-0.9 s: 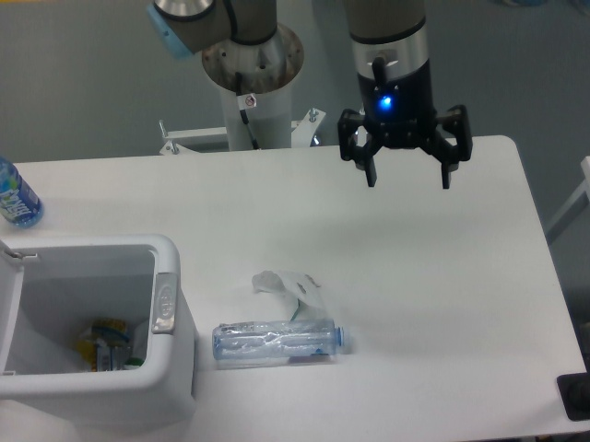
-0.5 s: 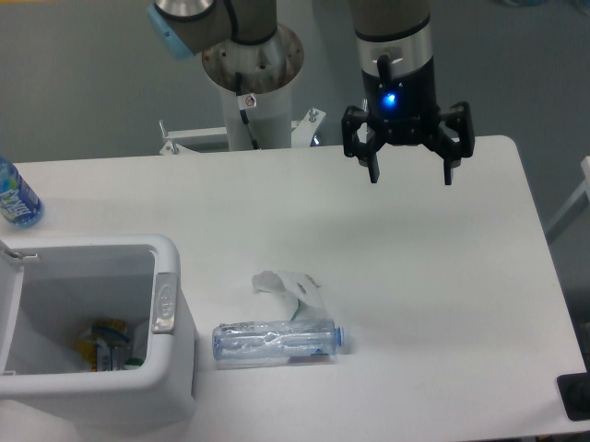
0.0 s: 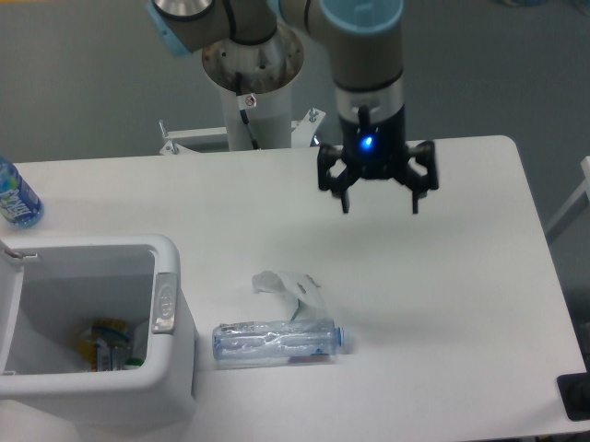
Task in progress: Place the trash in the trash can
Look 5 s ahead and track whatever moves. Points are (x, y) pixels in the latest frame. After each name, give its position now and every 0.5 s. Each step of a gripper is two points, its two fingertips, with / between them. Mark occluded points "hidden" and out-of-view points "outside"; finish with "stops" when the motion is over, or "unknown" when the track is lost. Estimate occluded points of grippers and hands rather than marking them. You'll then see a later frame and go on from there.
crumpled white plastic wrapper: (290, 293) (291, 294) (293, 294) (294, 288) (303, 275) (315, 264) (218, 257) (94, 292) (93, 334) (101, 343) (101, 343)
gripper: (411, 207)/(348, 206) (345, 265)/(289, 268) (321, 283)/(271, 286) (307, 285)/(294, 285) (317, 273)/(317, 273) (338, 262)/(338, 262) (295, 255)/(295, 255) (101, 266)/(65, 259) (177, 265)/(97, 254) (348, 259)/(305, 289) (353, 290)/(321, 325)

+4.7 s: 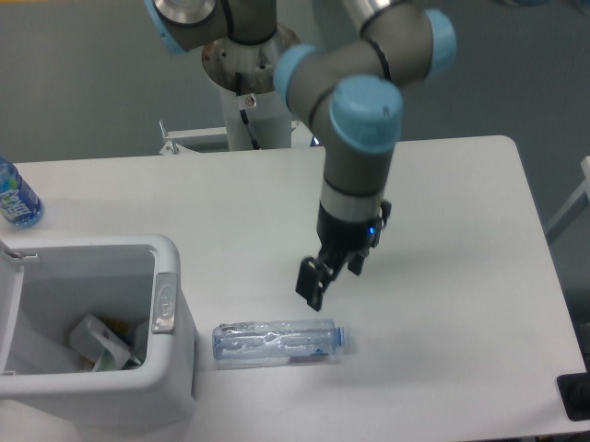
clear plastic bottle: (279, 341) (279, 342) (278, 343) (277, 343) (278, 341) (279, 332) (309, 329) (335, 309) (295, 278) (164, 294) (101, 324)
gripper: (354, 267)/(317, 299) (352, 299)/(323, 335) (348, 320)/(325, 360) (329, 325)/(306, 365) (322, 327)/(298, 367) (316, 336)/(299, 363) (320, 337)/(303, 362) (430, 318)/(402, 344) (350, 277)/(296, 293) (135, 306)/(67, 310) (116, 317)/(17, 320)

